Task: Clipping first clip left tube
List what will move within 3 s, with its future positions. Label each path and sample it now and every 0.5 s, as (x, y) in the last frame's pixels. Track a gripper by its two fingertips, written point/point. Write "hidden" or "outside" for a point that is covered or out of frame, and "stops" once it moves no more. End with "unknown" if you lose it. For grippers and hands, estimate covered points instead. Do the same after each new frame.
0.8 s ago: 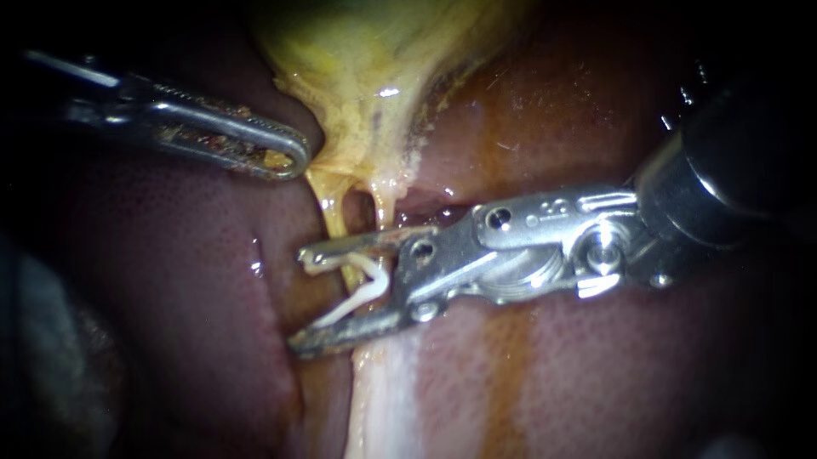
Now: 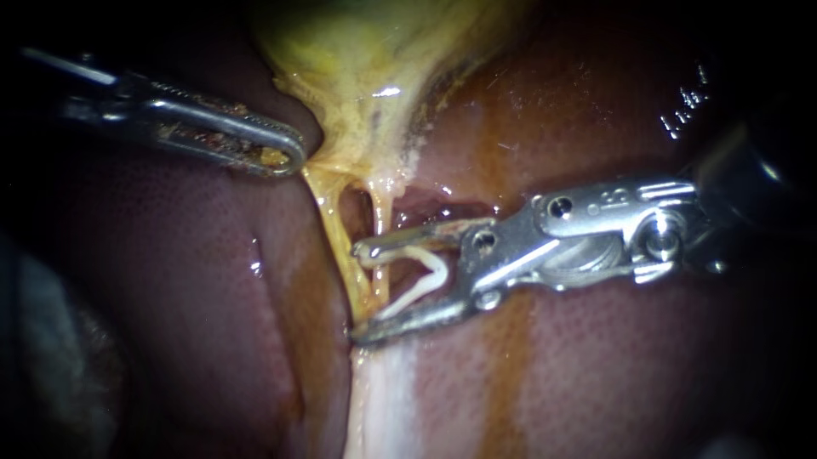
white surgical clip: (410, 279) (405, 286) (390, 294) (357, 308) (336, 321) stops
right gripper: (355, 251)/(351, 338) (357, 260)/(351, 340) (344, 268)/(337, 344) (309, 281)/(302, 359) (287, 298)/(279, 371) (283, 310)/(278, 360) (279, 322)/(276, 350)

